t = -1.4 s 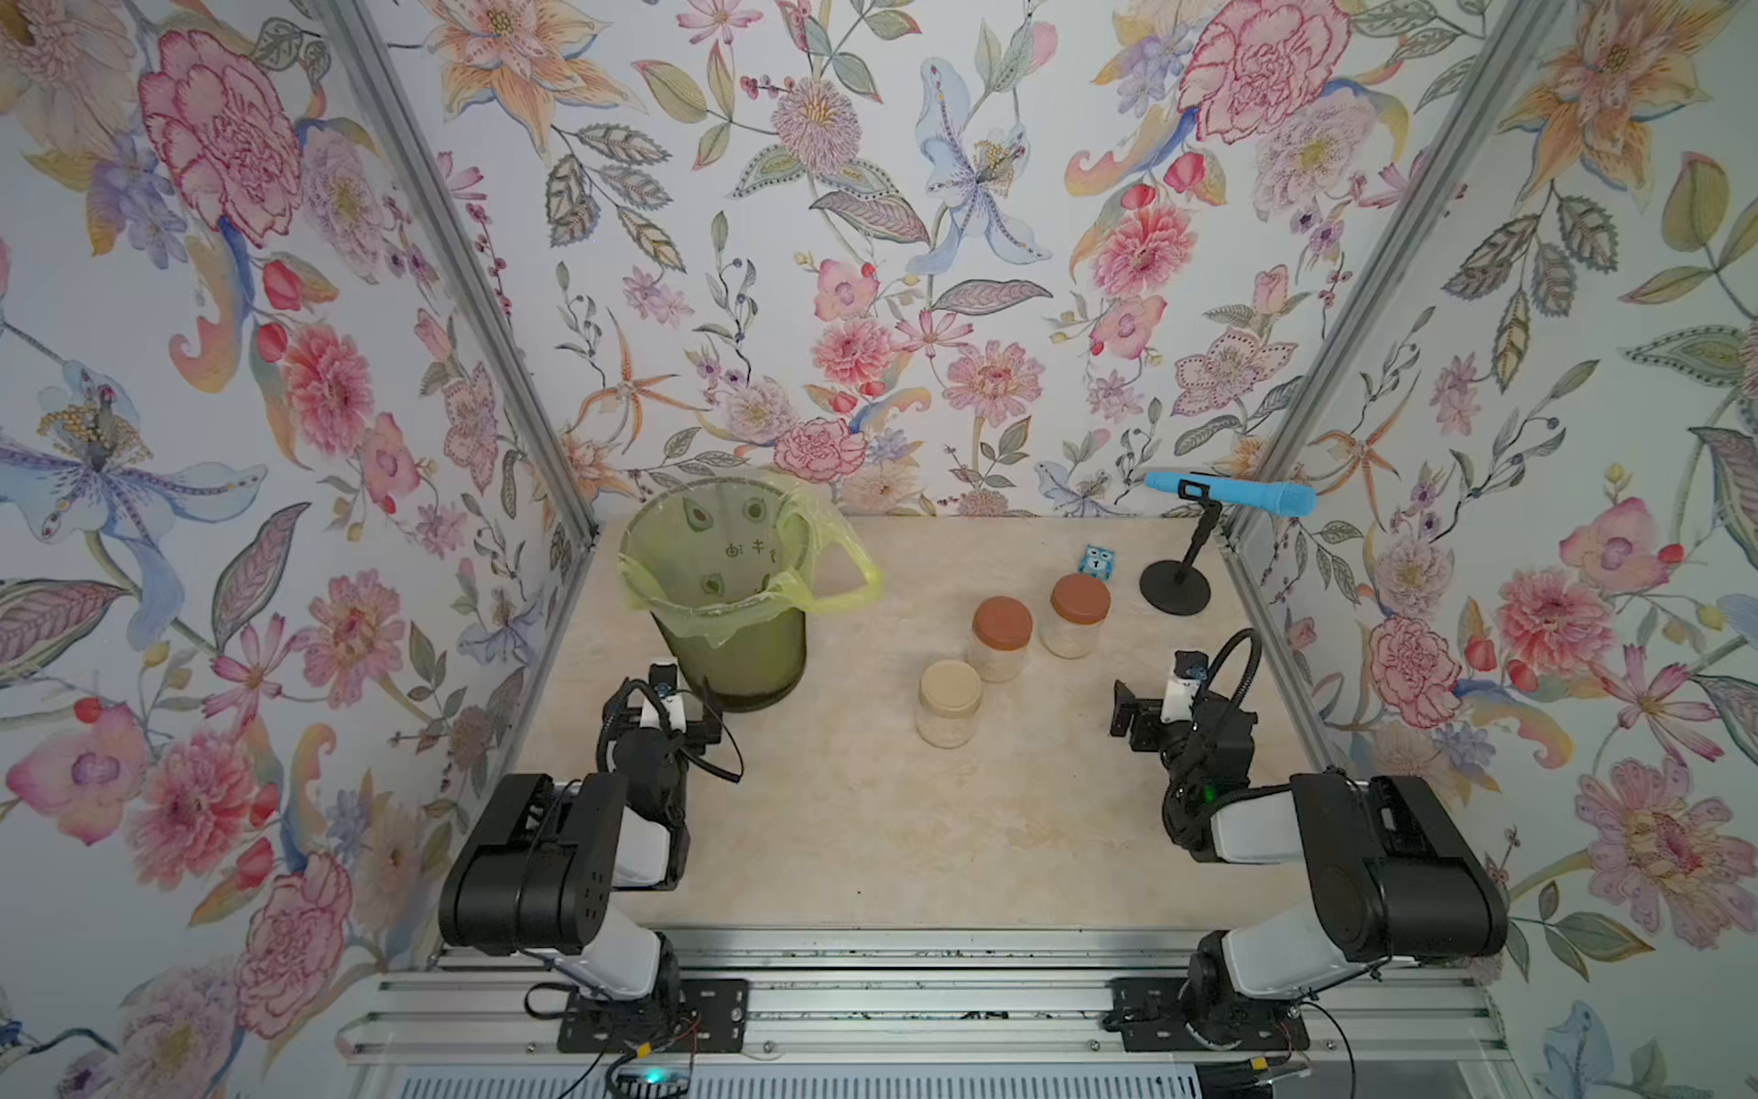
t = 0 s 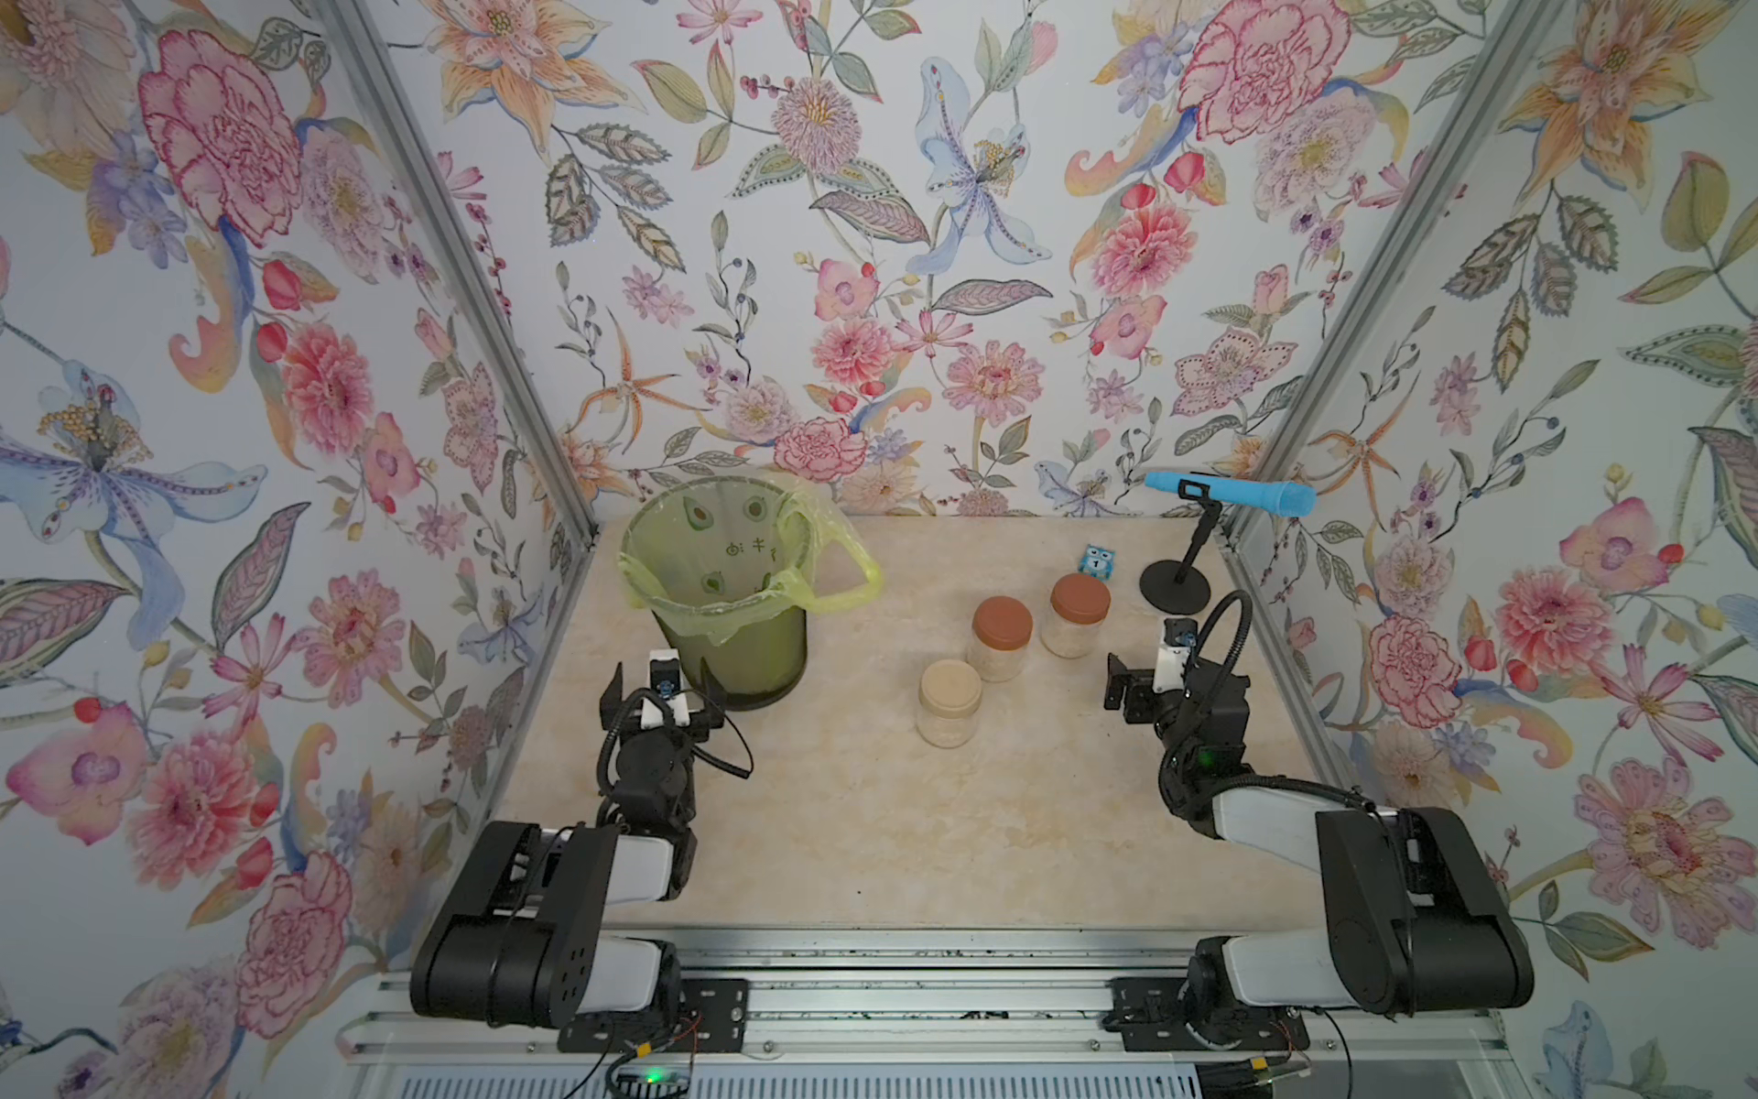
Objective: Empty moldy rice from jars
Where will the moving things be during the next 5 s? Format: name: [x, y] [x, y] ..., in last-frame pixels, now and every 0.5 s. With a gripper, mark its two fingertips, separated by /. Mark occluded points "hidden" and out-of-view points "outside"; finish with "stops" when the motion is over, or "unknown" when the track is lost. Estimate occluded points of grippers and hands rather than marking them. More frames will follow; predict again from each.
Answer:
robot's left gripper: [624, 667]/[702, 663] [600, 672]/[682, 660] [620, 651]/[705, 648] [648, 645]/[733, 654] [677, 638]/[758, 655] [698, 641]/[776, 659] [692, 637]/[771, 653] [693, 644]/[772, 660] [694, 647]/[773, 660] [714, 658]/[789, 673] [737, 654]/[807, 680]
robot's right gripper: [1110, 658]/[1180, 657] [1065, 659]/[1136, 647] [1013, 658]/[1083, 643] [968, 665]/[1041, 652] [938, 684]/[1009, 675] [926, 677]/[995, 672] [918, 677]/[987, 672] [917, 703]/[984, 696] [917, 704]/[983, 694] [920, 702]/[977, 693] [930, 699]/[988, 690]

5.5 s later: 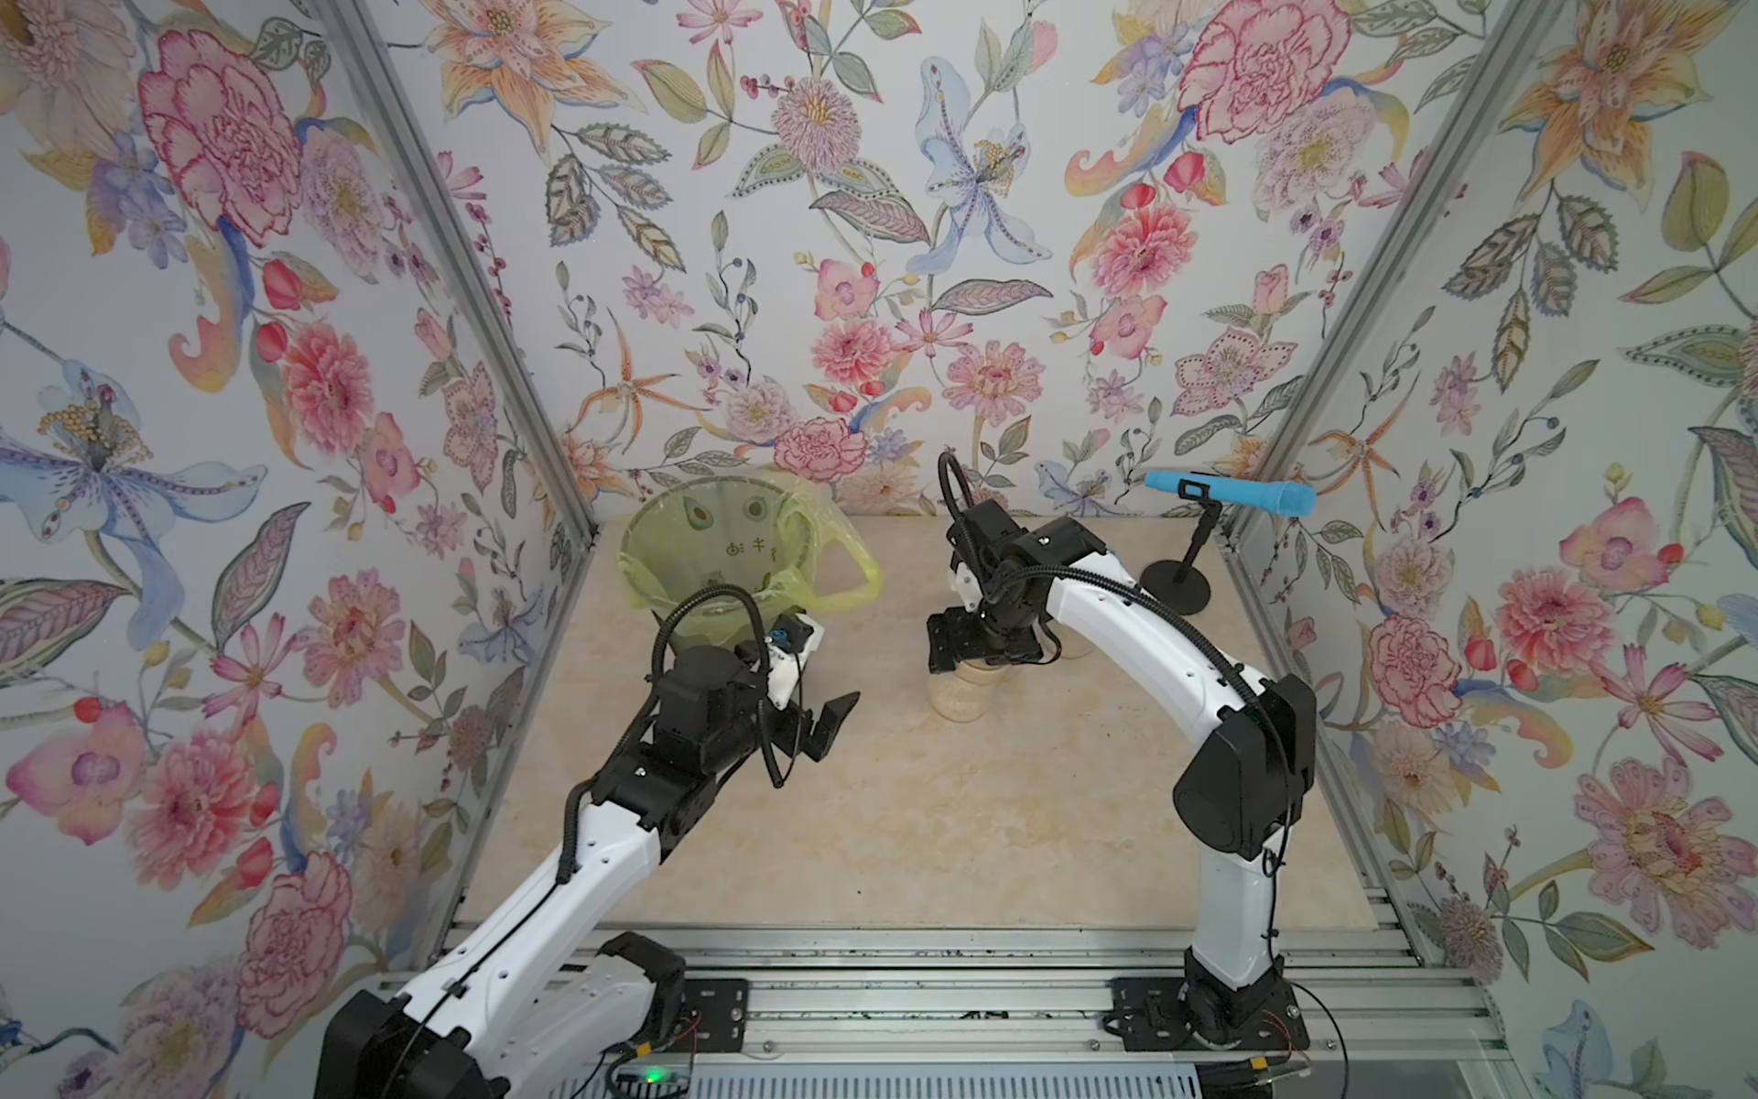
clear glass jar with rice: [961, 679] [953, 679] [945, 679] [939, 679] [930, 685] [924, 687] [915, 680] [894, 664] [887, 646] stops
beige jar lid: [964, 659] [965, 657] [966, 655] [964, 654] [954, 662] [949, 664] [938, 653] [915, 631] [906, 607] stops
robot's left gripper: [799, 651]/[858, 698] [852, 666]/[903, 725] [876, 661]/[925, 723] [886, 657]/[933, 720] [890, 656]/[935, 717] [893, 660]/[934, 716] [892, 656]/[936, 710] [877, 645]/[926, 693] [865, 636]/[920, 677] stops
robot's right gripper: [933, 668]/[993, 663] [929, 651]/[987, 650] [912, 658]/[966, 661] [901, 656]/[950, 665] [890, 663]/[936, 673] [887, 667]/[933, 677] [887, 662]/[940, 675] [896, 665]/[949, 679] [912, 672]/[959, 685] [891, 637]/[938, 645] [867, 596]/[919, 606]

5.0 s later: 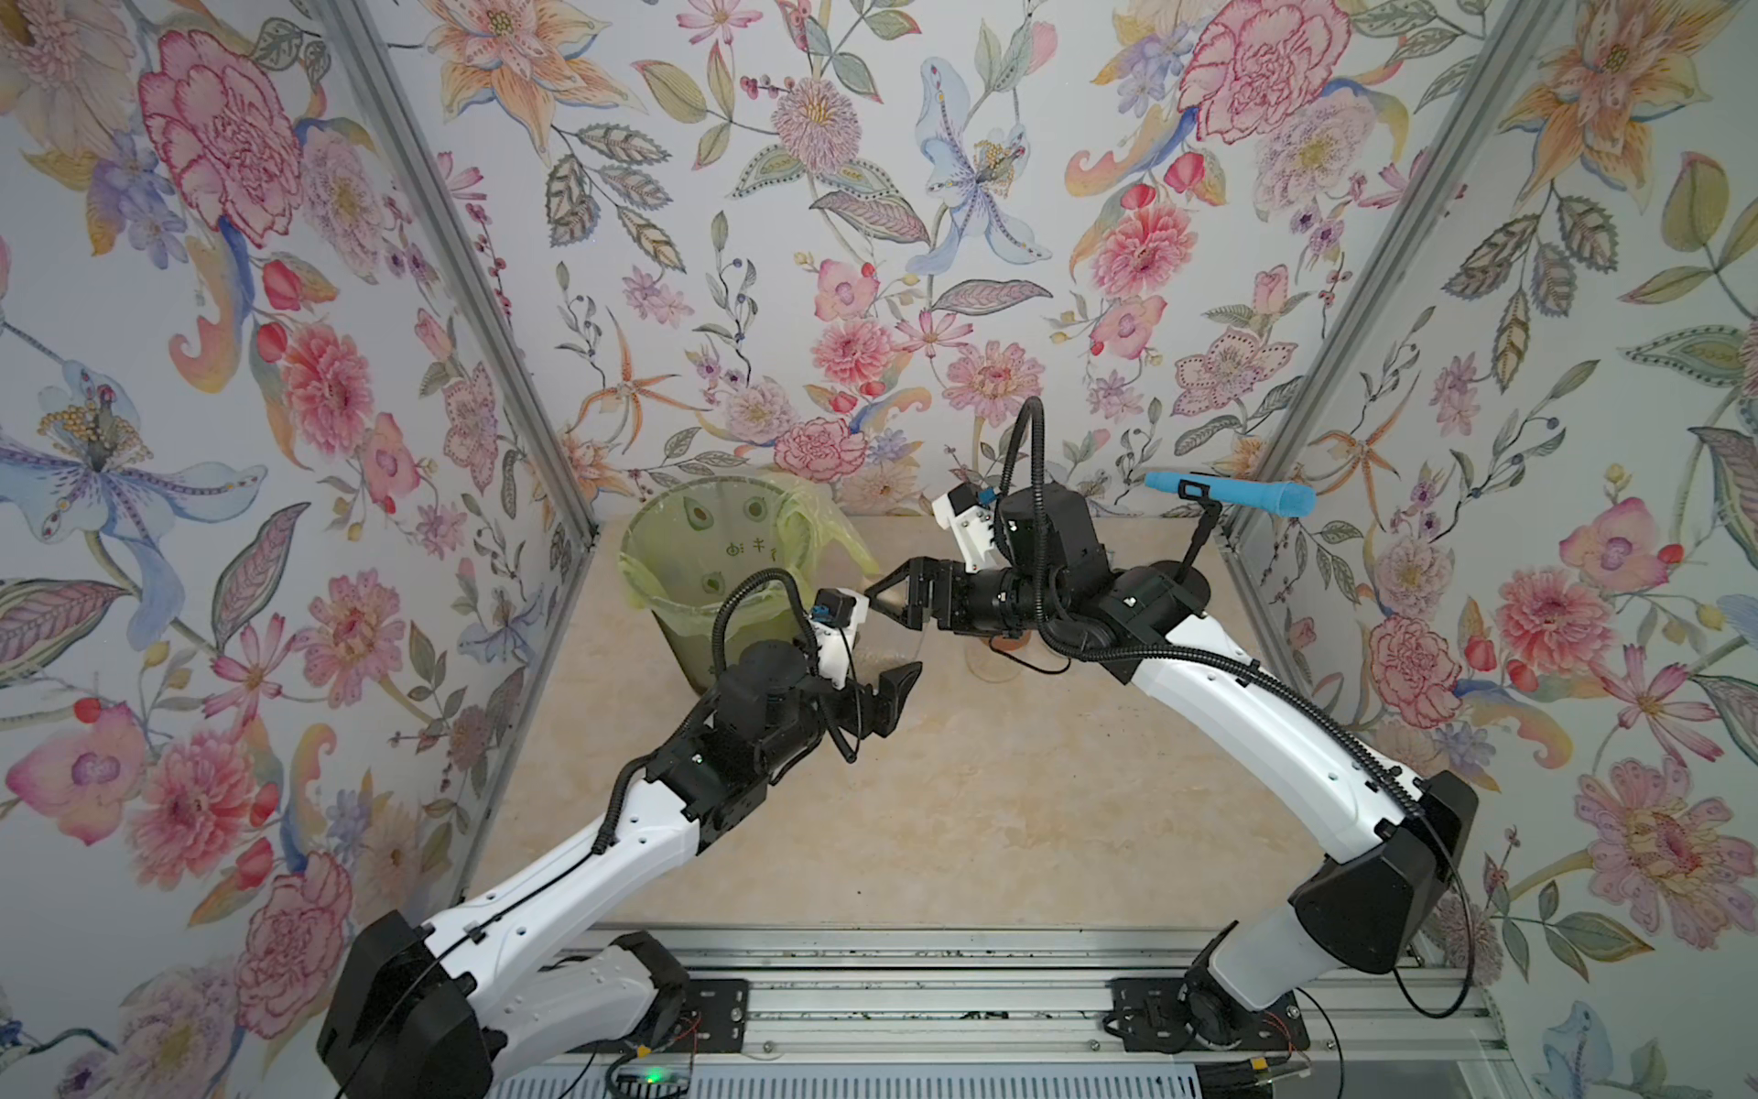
beige jar lid: [896, 610] [896, 607] [891, 607] [902, 610] [934, 588] [978, 629] hidden hidden hidden [1066, 731] [1071, 742]
robot's right gripper: [867, 596]/[919, 606] [863, 586]/[913, 595] [861, 593]/[904, 598] [881, 588]/[913, 592] [908, 569]/[943, 576] [954, 622]/[997, 628] [987, 659]/[1036, 667] [1016, 685]/[1070, 694] [1039, 711]/[1095, 721] [1044, 720]/[1100, 731] [1043, 734]/[1100, 745]

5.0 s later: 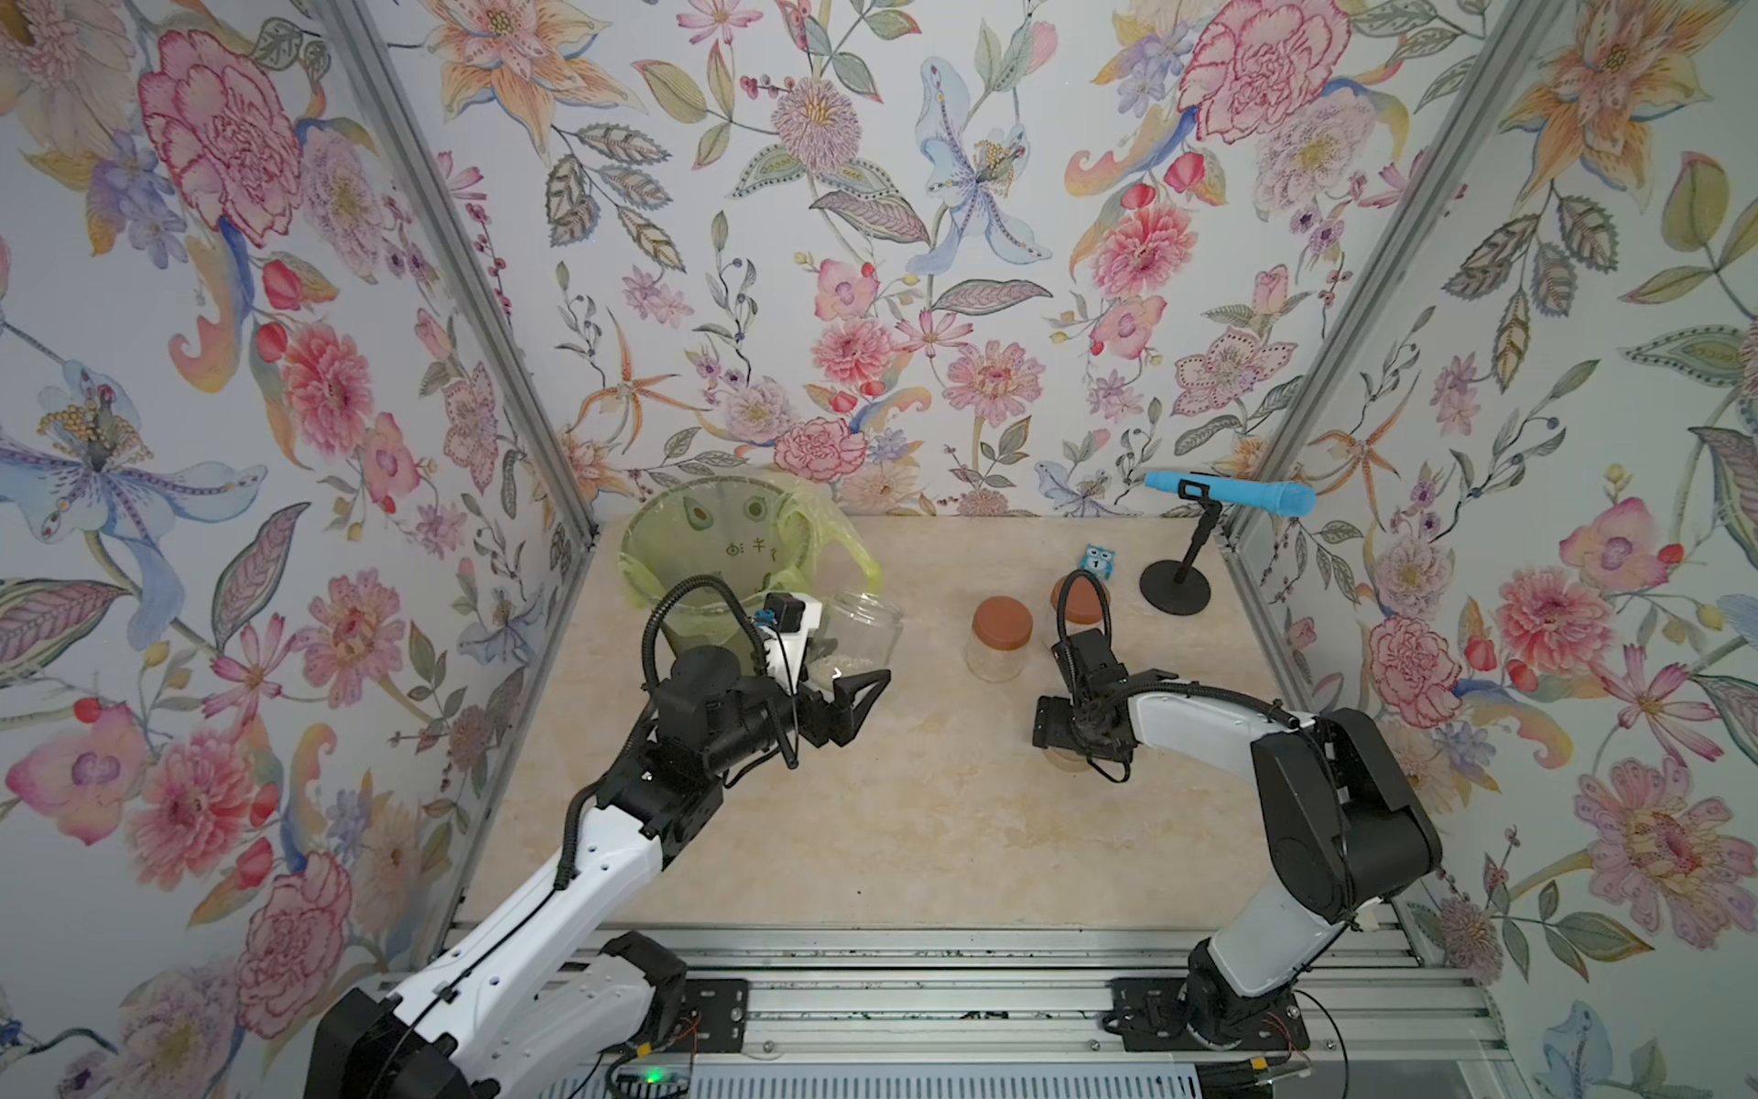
clear glass jar with rice: [857, 635] [850, 626] [842, 610] [832, 582] [824, 547] [802, 536] [788, 549] stops
robot's left gripper: [837, 643]/[886, 674] [821, 648]/[875, 675] [815, 626]/[872, 649] [800, 593]/[863, 621] [797, 557]/[862, 581] [771, 551]/[836, 576] [765, 558]/[826, 584] [779, 570]/[835, 595] [783, 565]/[839, 590] [770, 544]/[836, 574] [747, 527]/[821, 563]
robot's right gripper: [1043, 734]/[1100, 745] [1036, 742]/[1105, 750] [993, 682]/[1062, 687] [933, 610]/[993, 619] [887, 573]/[934, 588] [869, 536]/[904, 553] [807, 545]/[839, 559] [781, 530]/[816, 545] [773, 532]/[804, 544] [770, 522]/[802, 538] [771, 517]/[804, 548]

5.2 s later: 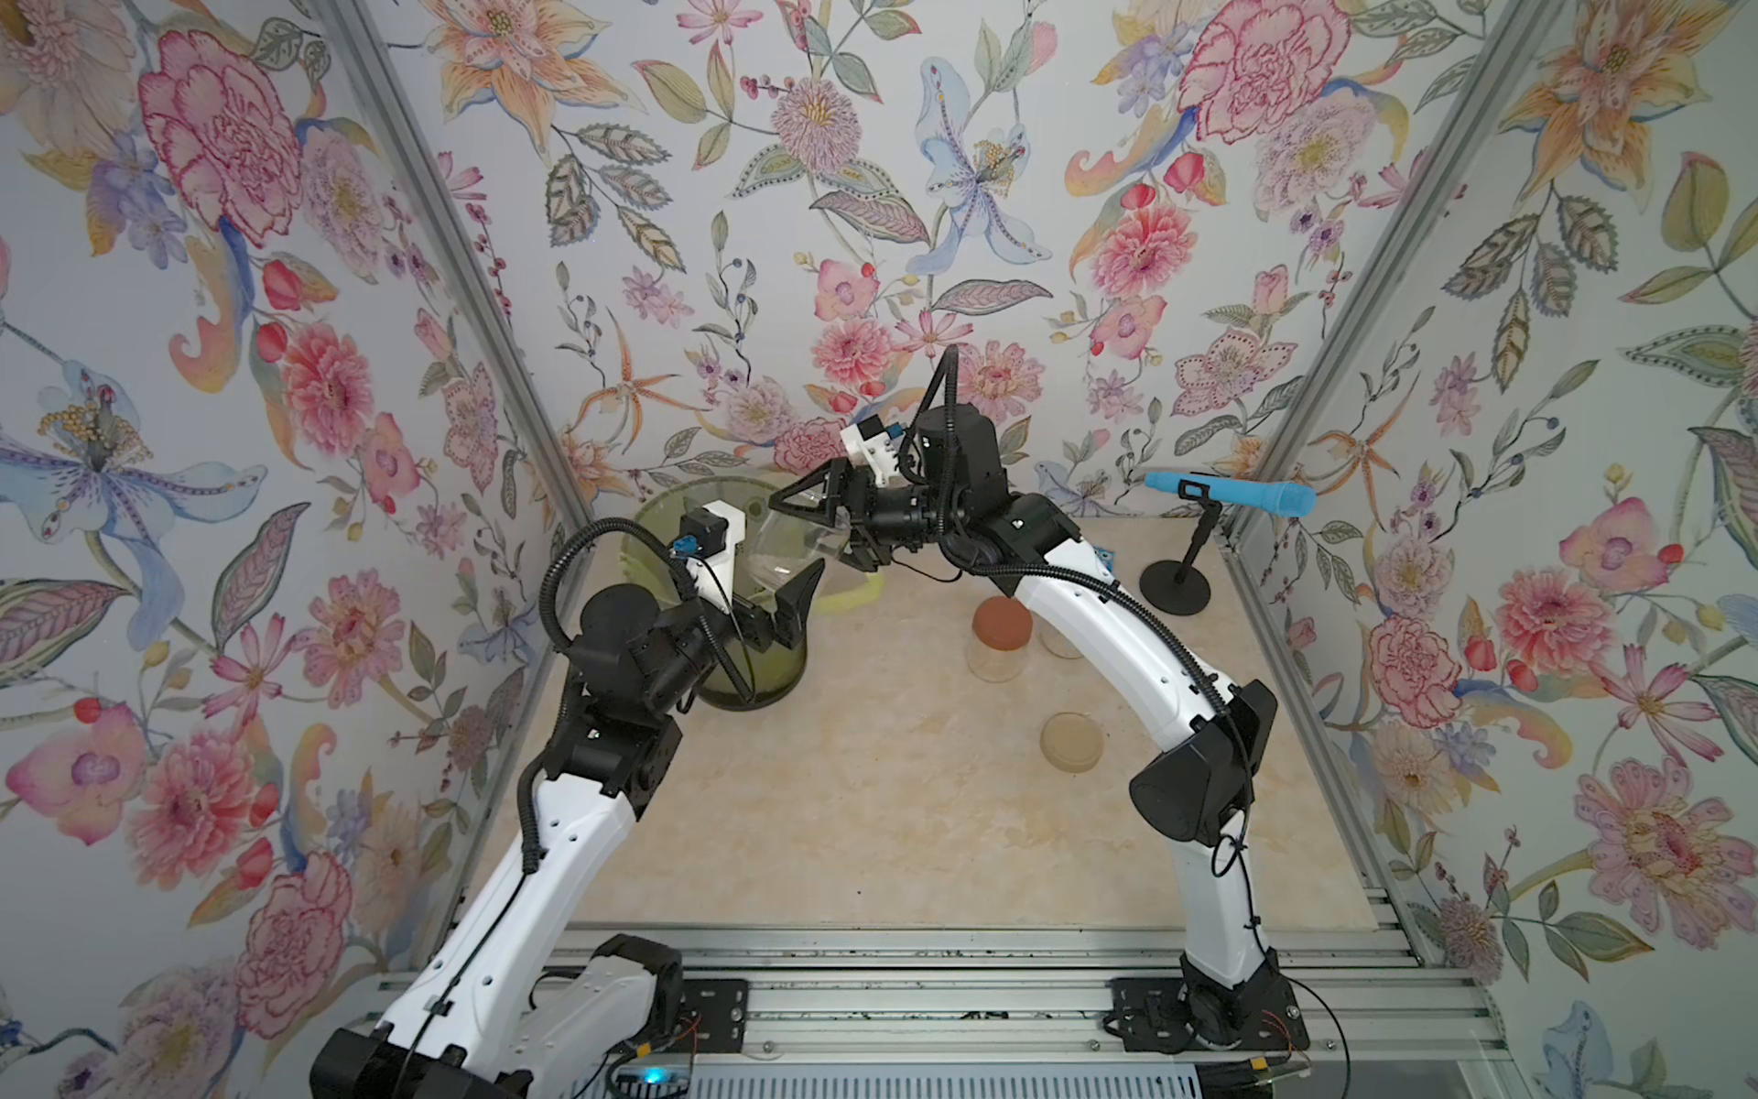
clear glass jar with rice: [780, 547] [788, 549] [788, 541] [785, 536] [775, 532] [747, 523] [715, 517] [702, 514] [700, 517] [700, 530] [718, 556]
robot's left gripper: [746, 524]/[821, 563] [756, 524]/[828, 566] [759, 520]/[826, 557] [761, 516]/[824, 551] [755, 515]/[818, 547] [717, 509]/[781, 532] [681, 524]/[745, 536] [665, 517]/[733, 523] [657, 510]/[726, 513] [650, 513]/[719, 512] [671, 499]/[740, 502]
robot's right gripper: [773, 501]/[803, 539] [770, 498]/[796, 547] [769, 489]/[793, 543] [769, 484]/[792, 539] [763, 479]/[790, 541] [755, 479]/[781, 541] [761, 473]/[785, 533] [771, 489]/[805, 533] [796, 512]/[846, 540] [787, 522]/[840, 539] [779, 553]/[835, 558]

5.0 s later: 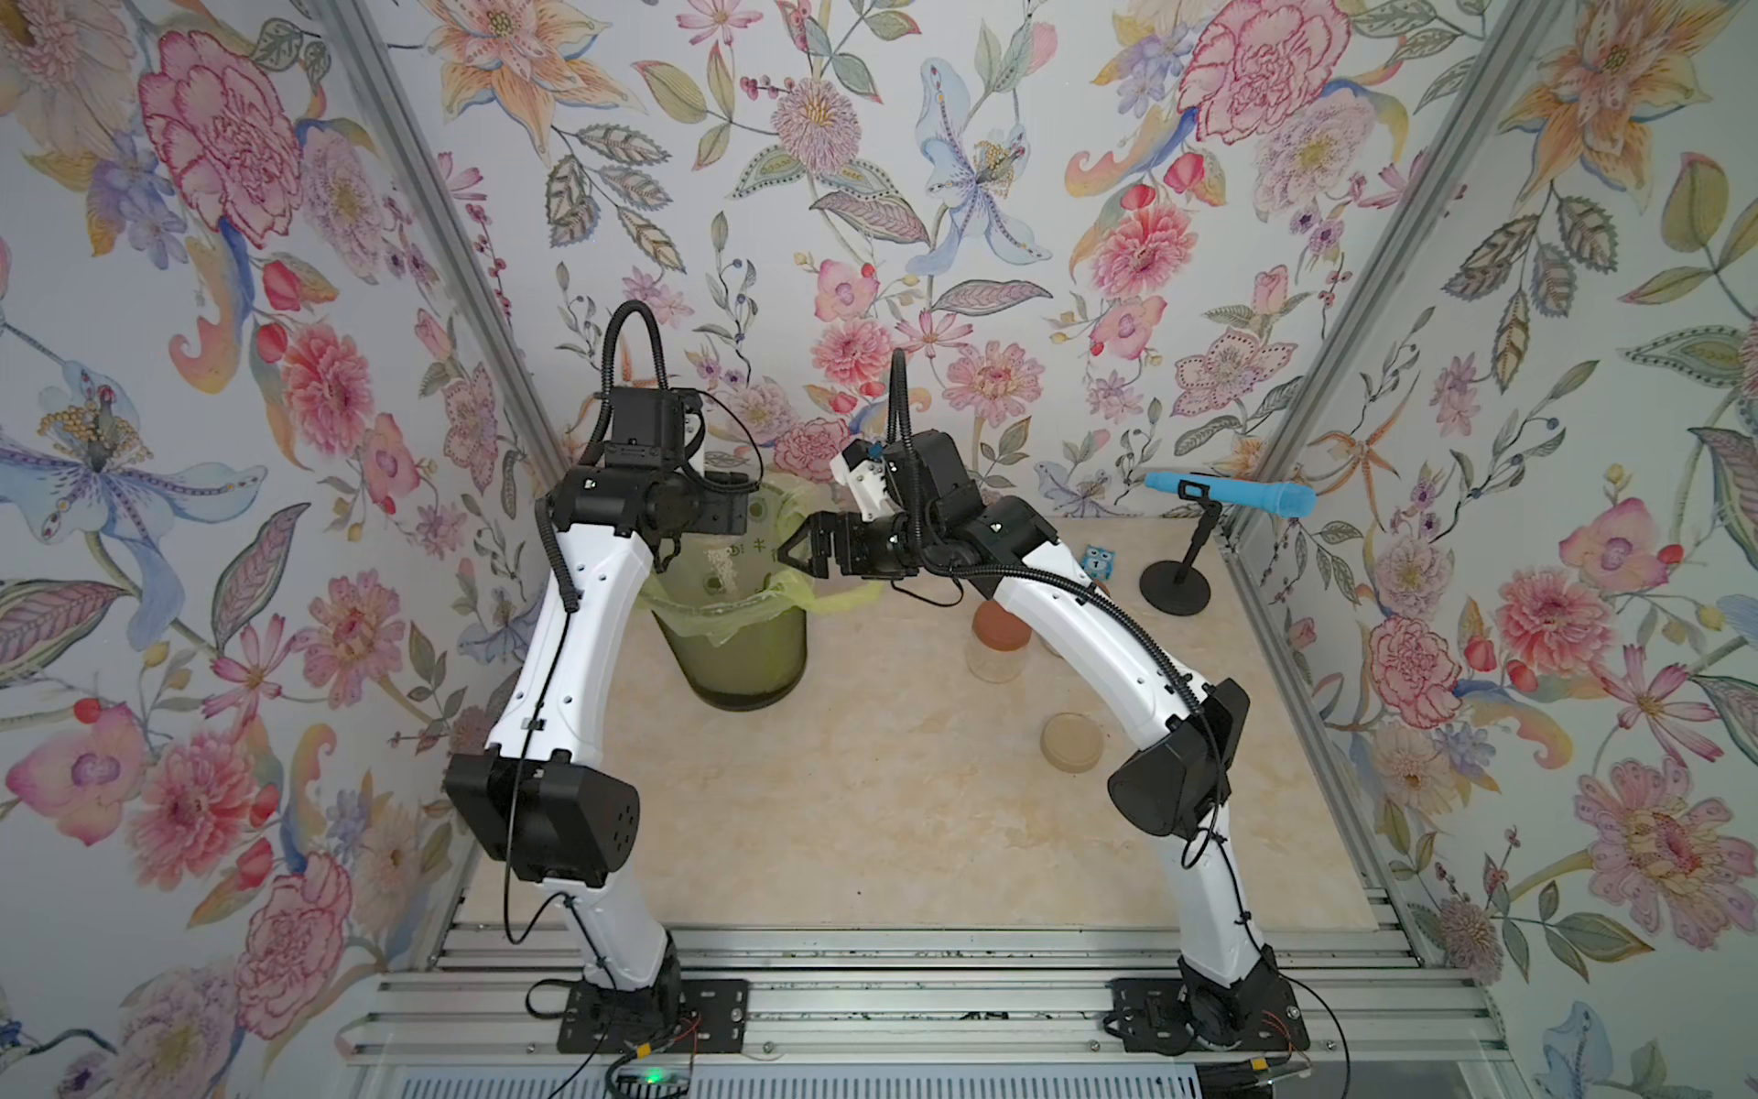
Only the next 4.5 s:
clear glass jar with rice: [720, 558] [734, 566] [738, 567] [731, 539] [696, 506] [672, 485] [691, 489] [716, 516] [719, 521] [734, 558]
robot's left gripper: [673, 497]/[742, 500] [698, 546]/[762, 543] [699, 539]/[764, 535] [694, 531]/[758, 519] [665, 514]/[713, 489] [648, 502]/[669, 472] [610, 475]/[665, 445] [642, 503]/[714, 497] [660, 503]/[730, 494] [695, 534]/[760, 523]
robot's right gripper: [780, 555]/[835, 559] [809, 568]/[864, 568] stops

